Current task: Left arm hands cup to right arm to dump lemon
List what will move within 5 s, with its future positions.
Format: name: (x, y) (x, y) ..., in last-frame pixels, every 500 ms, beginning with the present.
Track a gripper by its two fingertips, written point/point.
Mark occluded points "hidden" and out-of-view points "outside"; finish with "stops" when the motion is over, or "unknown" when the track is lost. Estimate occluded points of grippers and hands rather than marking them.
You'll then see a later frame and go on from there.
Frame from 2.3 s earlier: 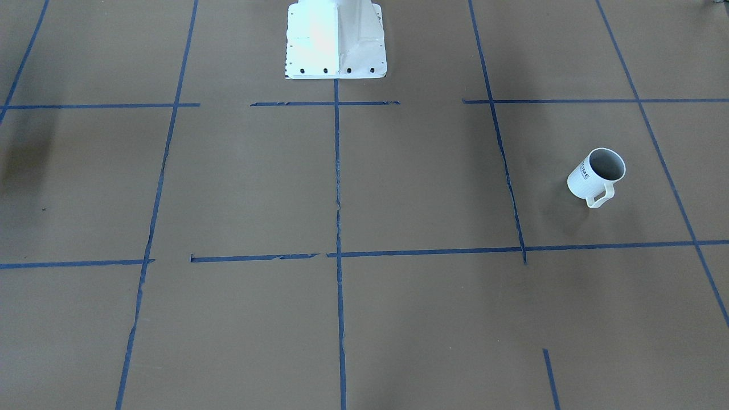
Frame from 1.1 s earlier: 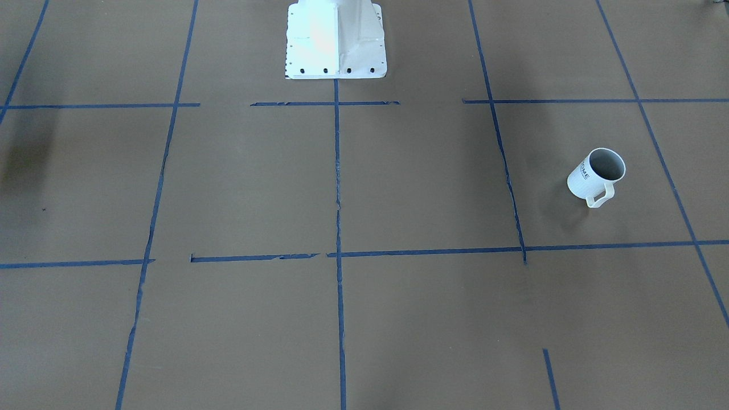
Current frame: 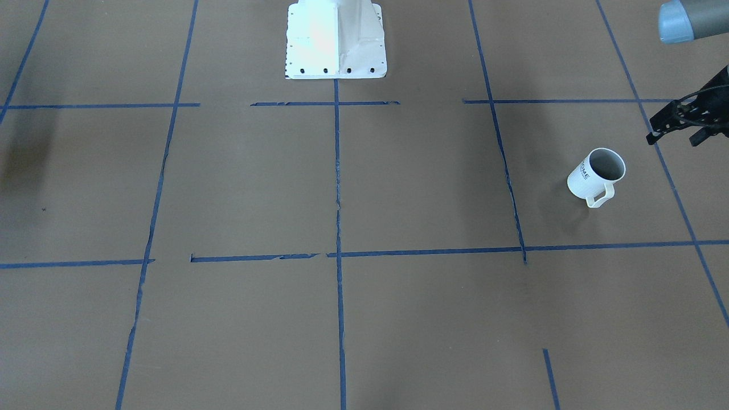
white mug: (596, 178) (596, 178) (596, 178) (598, 179) (601, 181) (564, 183) (515, 185) (471, 188) (433, 189) (394, 191) (362, 186)
robot's left gripper: (692, 143)/(651, 141) (648, 160)/(611, 160) (628, 168)/(599, 168) (615, 168)/(613, 168) (625, 170)/(623, 170) (608, 176)/(607, 176) (556, 178)/(555, 178) (475, 173)/(474, 174) (440, 182)/(438, 183) (415, 188)/(413, 189) (378, 171)/(377, 172)
robot's right gripper: outside outside outside outside outside outside (51, 195)/(6, 229) (159, 198)/(124, 235) (263, 180)/(232, 210) (339, 142)/(308, 166) (345, 138)/(314, 162)

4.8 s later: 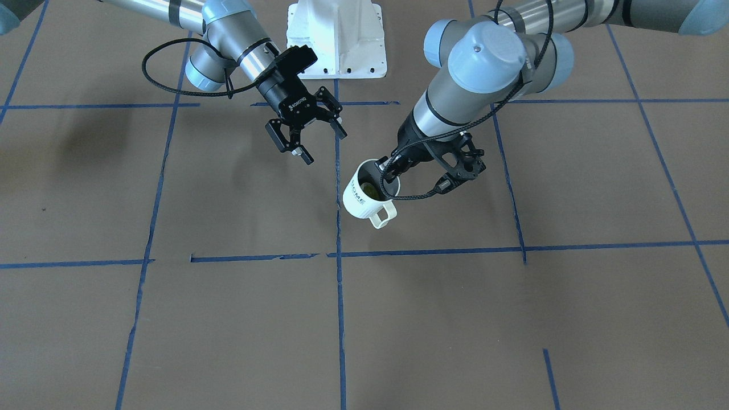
white mug: (370, 192) (349, 176) (337, 163) (332, 155) (326, 146) (322, 147) (307, 153) (238, 162) (129, 157) (41, 137) hidden
lemon slices: (369, 191) (348, 175) hidden hidden hidden hidden (306, 153) (237, 162) (127, 156) (36, 134) hidden
robot's left gripper: (390, 178)/(389, 178) (365, 160)/(363, 161) (355, 146)/(353, 146) (347, 131)/(345, 131) (348, 121)/(342, 123) (397, 120)/(362, 133) (458, 152)/(420, 160) (520, 151)/(477, 147) (540, 139)/(497, 139) (525, 138)/(482, 137) (522, 138)/(479, 137)
robot's right gripper: (345, 139)/(314, 162) (344, 140)/(314, 163) (343, 142)/(313, 165) (343, 142)/(312, 166) (342, 145)/(314, 166) (340, 147)/(312, 168) (329, 156)/(298, 177) (277, 164)/(241, 185) (161, 165)/(117, 185) (61, 134)/(15, 153) outside

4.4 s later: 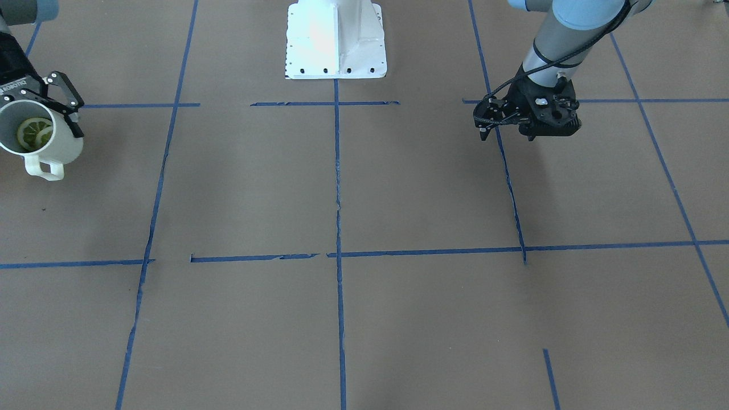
robot's right gripper: (79, 141)/(34, 160) (1, 128)/outside outside outside outside outside outside outside outside outside outside

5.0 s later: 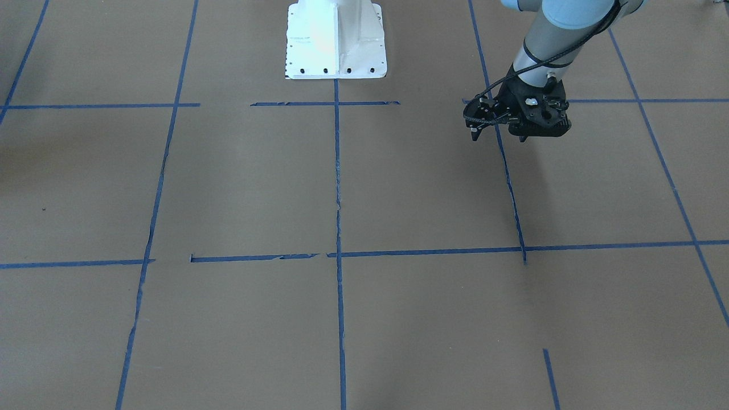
robot's left gripper: (519, 139)/(476, 137) (519, 138)/(475, 137) (519, 139)/(475, 137) (519, 139)/(476, 138) (519, 140)/(476, 138) (519, 139)/(476, 138) (518, 139)/(475, 138) (518, 139)/(475, 138) (509, 140)/(466, 138) (488, 148)/(446, 145) (479, 155)/(435, 156)
robot's right gripper: outside outside outside outside outside outside outside outside (17, 221)/outside (150, 252)/(104, 279) (278, 235)/(238, 257)

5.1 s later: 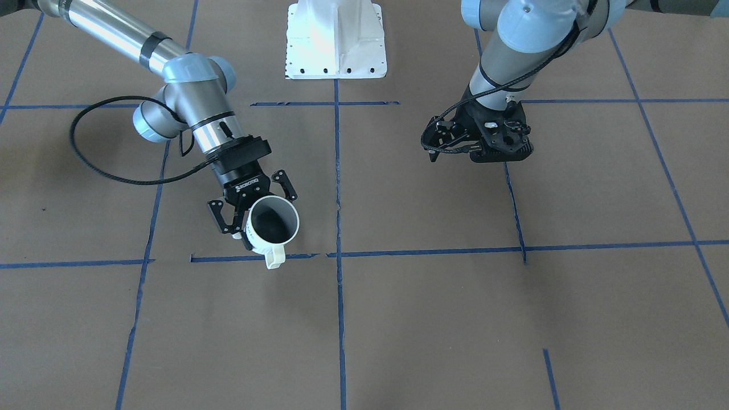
white mug: (271, 228) (297, 211) (324, 194) (340, 183) (345, 180) (347, 179) (347, 178) (347, 178) (348, 179) (349, 181) (354, 183)
robot's left gripper: (477, 155)/(433, 157) (457, 158)/(413, 165) (429, 160)/(385, 166) (402, 164)/(362, 168) (391, 165)/(354, 169) (382, 164)/(355, 167) (373, 164)/(360, 166) (374, 165)/(361, 166) (371, 165)/(365, 166) (370, 167)/(369, 167) (372, 172)/(371, 172)
robot's right gripper: (292, 229)/(254, 249) (334, 203)/(298, 218) (351, 192)/(315, 208) (357, 187)/(322, 202) (362, 182)/(328, 199) (364, 181)/(330, 197) (364, 181)/(329, 197) (364, 181)/(330, 197) (364, 180)/(331, 196) (363, 176)/(326, 191) (361, 175)/(325, 191)

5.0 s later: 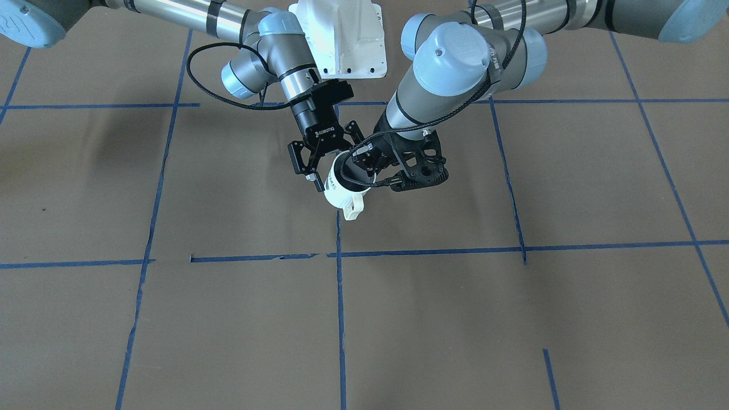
white mug: (350, 182) (403, 193) (456, 204) (510, 215) (561, 197) (603, 179) (605, 180) stops
robot's left gripper: (372, 171)/(371, 172) (381, 191)/(380, 191) (443, 223)/(441, 223) (532, 209)/(530, 209) (606, 184)/(605, 184) (630, 169)/(629, 168) (638, 169)/(636, 169) (636, 171)/(635, 171) (641, 171)/(617, 171) (688, 164)/(645, 157) outside/(728, 129)
robot's right gripper: (362, 175)/(325, 191) (362, 172)/(326, 188) (365, 170)/(327, 186) (349, 198)/(307, 217) (273, 256)/(224, 278) (140, 260)/(88, 283) (64, 249)/(11, 273) (17, 241)/outside outside outside outside

